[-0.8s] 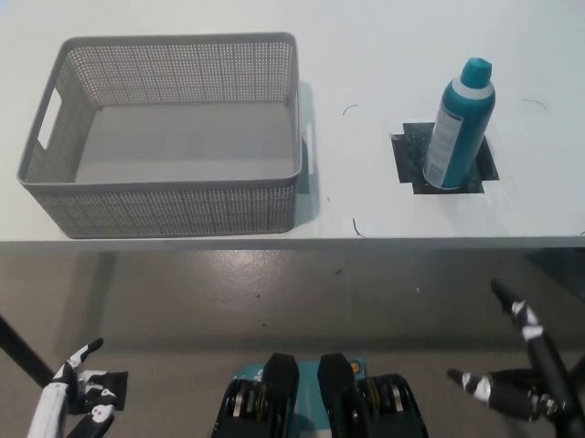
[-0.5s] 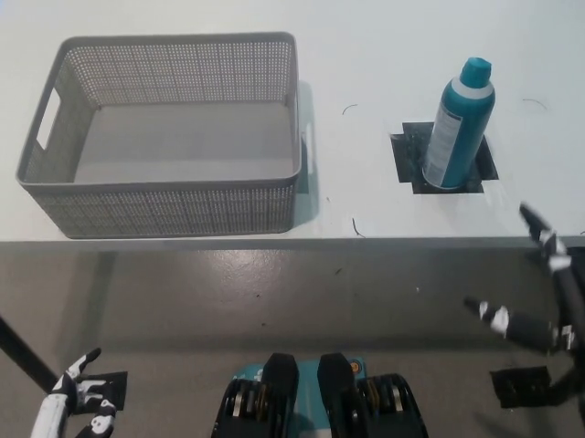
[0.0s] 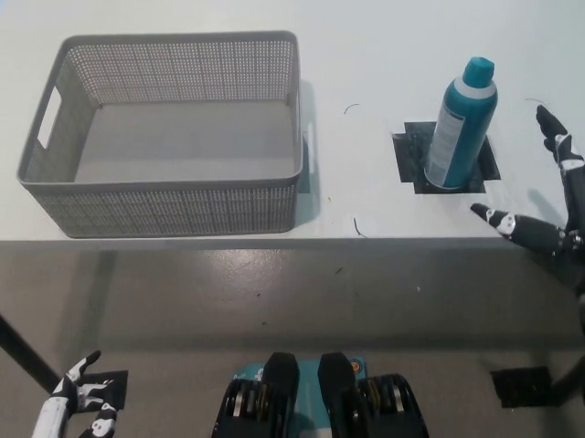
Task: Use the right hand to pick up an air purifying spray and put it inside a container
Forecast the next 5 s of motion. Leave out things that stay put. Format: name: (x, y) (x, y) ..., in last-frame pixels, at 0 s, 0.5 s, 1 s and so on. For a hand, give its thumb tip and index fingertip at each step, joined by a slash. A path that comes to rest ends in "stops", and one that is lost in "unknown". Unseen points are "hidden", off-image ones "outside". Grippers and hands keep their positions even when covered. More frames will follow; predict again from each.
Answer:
teal spray can: (460, 126) (460, 126) (460, 126) (457, 122) (455, 97) (460, 68) hidden hidden (213, 44) (234, 87) (229, 130)
left robot hand: (109, 405)/(99, 352) (112, 403)/(102, 351) (114, 402)/(104, 350) (115, 402)/(106, 348) (115, 401)/(108, 345) (121, 400)/(112, 342) (126, 400)/(118, 341) (136, 396)/(128, 337) (144, 393)/(138, 335) (147, 392)/(142, 333) (148, 391)/(150, 338)
right robot hand: (472, 207)/(539, 107) (475, 177)/(535, 89) (462, 160)/(517, 85) (435, 152)/(489, 92) (433, 108)/(486, 76) (441, 61)/(494, 57) outside outside (201, 41)/(250, 32) (213, 85)/(255, 44) (223, 82)/(248, 10)

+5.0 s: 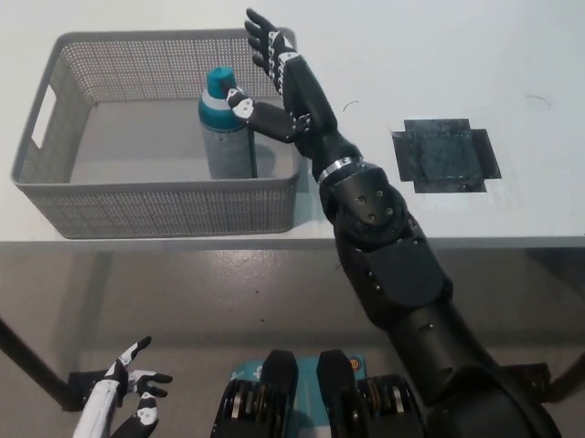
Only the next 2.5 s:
left robot hand: (148, 391)/(150, 338) (147, 400)/(145, 345) (145, 402)/(139, 349) (120, 400)/(117, 347) (99, 399)/(97, 348) (93, 394)/(84, 356)
right robot hand: (223, 82)/(248, 10) (267, 32)/(313, 0) (461, 177)/(501, 64) (490, 317)/(527, 232) (509, 428)/(543, 364) (490, 419)/(522, 354)

